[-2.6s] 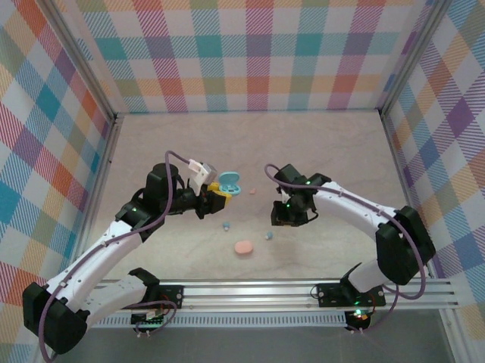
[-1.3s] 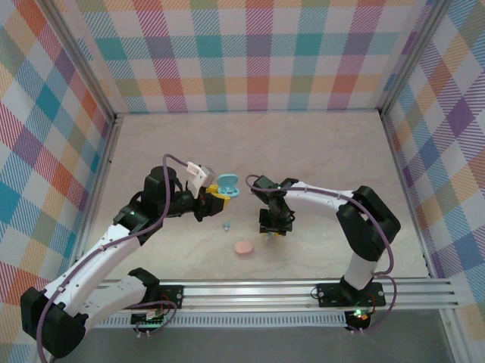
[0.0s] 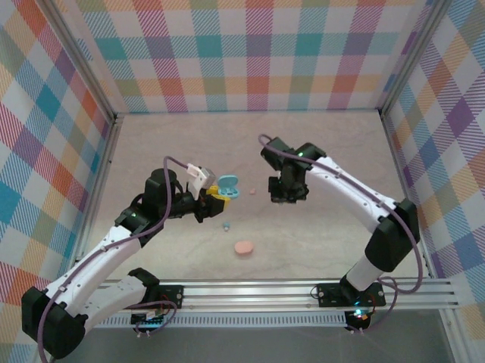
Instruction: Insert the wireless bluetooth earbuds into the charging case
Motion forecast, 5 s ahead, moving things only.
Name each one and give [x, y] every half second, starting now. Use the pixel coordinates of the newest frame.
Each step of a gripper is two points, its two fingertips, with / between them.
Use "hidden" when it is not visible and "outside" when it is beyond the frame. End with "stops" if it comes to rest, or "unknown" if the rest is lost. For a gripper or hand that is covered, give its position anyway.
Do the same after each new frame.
blue charging case: [228, 186] [230, 184] [231, 183] [231, 183] [231, 183] hidden hidden [227, 179] [218, 181] [216, 185] [213, 185]
blue earbud: hidden hidden hidden hidden hidden hidden hidden [224, 184] [215, 187] [213, 190] [210, 190]
robot's left gripper: [224, 194]/[228, 200] [228, 193]/[233, 198] [227, 190]/[232, 195] [228, 190]/[232, 195] [228, 190]/[232, 195] [228, 193]/[232, 198] [229, 189]/[233, 194] [225, 186]/[229, 191] [214, 190]/[219, 194] [213, 194]/[219, 198] [212, 194]/[218, 197]
robot's right gripper: [278, 201]/[283, 201] [261, 176]/[266, 175] [241, 180]/[246, 178] [237, 183]/[242, 181] [237, 183]/[243, 179] [234, 187]/[241, 183] [227, 184]/[238, 179] [249, 170]/[265, 164] [265, 166]/[282, 165] [258, 187]/[272, 189] [236, 202]/[243, 204]

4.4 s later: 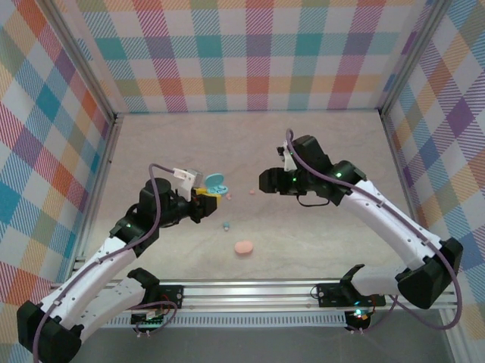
blue charging case: [216, 185] [214, 185] [208, 185] [206, 186] [205, 187] [206, 187] [211, 186] [215, 185] [218, 185] [221, 184] [223, 184]
blue earbud: [213, 190] [212, 190] [206, 190] [204, 192] [203, 192] [204, 192] [209, 191] [213, 191] [216, 190] [218, 189] [220, 189]
blue earbud: [226, 226] [226, 226] [226, 226] [226, 226] [226, 226] [230, 226] [261, 218] [271, 217] stops
robot's left gripper: [213, 194]/[219, 197] [213, 194]/[219, 197] [205, 195]/[211, 198] [203, 195]/[210, 198] [203, 196]/[209, 199] [203, 196]/[209, 199] [209, 196]/[215, 198] [212, 194]/[219, 197] [218, 193]/[224, 196] stops
robot's right gripper: [261, 183]/[275, 184] [240, 201]/[247, 203] [222, 220]/[230, 220] [223, 224]/[231, 221] [225, 227]/[232, 223] [231, 225]/[235, 223] [262, 217]/[266, 215] [263, 209]/[275, 205] [271, 211]/[281, 211] [271, 214]/[279, 213] [267, 218]/[274, 216]

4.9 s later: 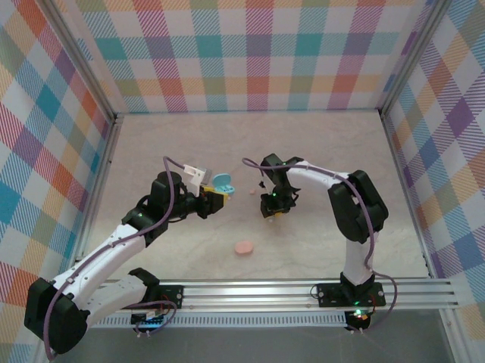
blue charging case: [223, 184] [223, 184] [223, 184] [225, 180] [236, 175] [242, 178] [247, 181] hidden hidden [247, 181] [247, 181]
blue earbud: [220, 189] [220, 189] [220, 189] [222, 185] [233, 181] hidden hidden hidden hidden hidden hidden
robot's left gripper: [220, 193]/[226, 196] [220, 193]/[226, 196] [220, 193]/[225, 196] [222, 190]/[227, 193] [233, 185]/[238, 188] [243, 186]/[247, 190] [245, 187]/[248, 193] stops
robot's right gripper: [267, 217]/[274, 215] [268, 219]/[273, 218] [270, 217]/[274, 216] [272, 198]/[277, 197] [269, 176]/[274, 175] [244, 176]/[249, 174] [239, 177]/[244, 175] [239, 182]/[243, 179] [242, 182]/[246, 178] [240, 186]/[248, 181] [241, 186]/[250, 180]

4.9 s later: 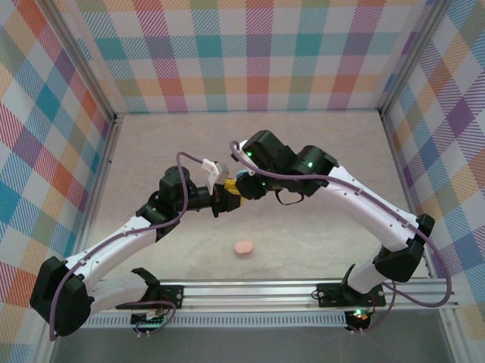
blue earbud: hidden hidden hidden hidden hidden hidden [250, 194] [251, 194] [251, 195] [251, 197] [255, 184]
robot's right gripper: [241, 186]/[249, 180] [243, 180]/[250, 176] [235, 184]/[242, 180] [235, 185]/[243, 180] [237, 183]/[243, 179] [238, 184]/[243, 181] [241, 182]/[247, 178] [241, 182]/[247, 178] [239, 183]/[247, 179] [240, 188]/[248, 183] [248, 174]/[257, 169]

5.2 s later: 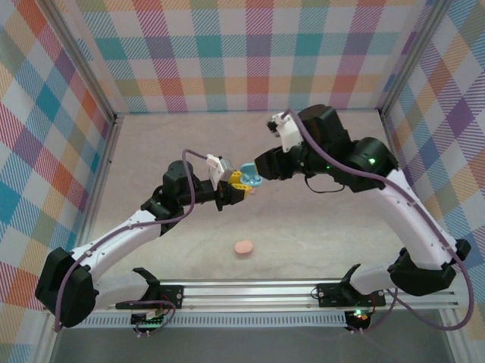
blue charging case: [251, 175] [254, 171] [254, 174] [254, 176] [254, 175] [254, 174] [255, 168] [257, 165] [261, 161] [270, 159] [273, 172]
robot's left gripper: [247, 180]/[251, 187] [251, 176]/[254, 183] [251, 181]/[254, 188] [249, 183]/[252, 190] [249, 183]/[252, 190] [250, 178]/[253, 185] [253, 170]/[256, 177] [255, 167]/[259, 174] [250, 162]/[261, 182] [231, 172]/[249, 192] [227, 181]/[244, 199]
robot's right gripper: [256, 163]/[267, 158] [254, 172]/[261, 169] [254, 151]/[261, 149] [243, 167]/[249, 166] [254, 169]/[265, 170] [257, 167]/[263, 176] [254, 164]/[257, 173] [254, 164]/[255, 170] [253, 163]/[254, 169] [266, 159]/[269, 163] [266, 177]/[270, 181]

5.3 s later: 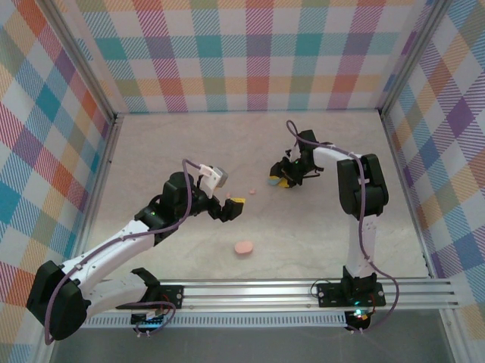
pink charging case: [243, 247] [243, 247] [243, 247] [243, 247] [244, 246] [244, 245] [244, 243] [249, 237] [260, 225] [265, 217] [270, 210]
robot's left gripper: [226, 183]/[244, 201] [224, 181]/[243, 199] [216, 187]/[236, 205] [241, 236]/[248, 256] [245, 235]/[250, 255] [244, 239]/[248, 256] [244, 242]/[247, 254] [250, 236]/[253, 248] [262, 221]/[265, 233] [271, 213]/[274, 225] [272, 206]/[276, 218]
robot's right gripper: [271, 178]/[277, 183] [277, 180]/[287, 186] [284, 180]/[295, 185] [288, 190]/[298, 192] [289, 197]/[299, 199] [289, 196]/[299, 198] [287, 196]/[296, 200] [283, 206]/[291, 212] [279, 205]/[285, 211] [272, 207]/[277, 213] [270, 209]/[275, 215]

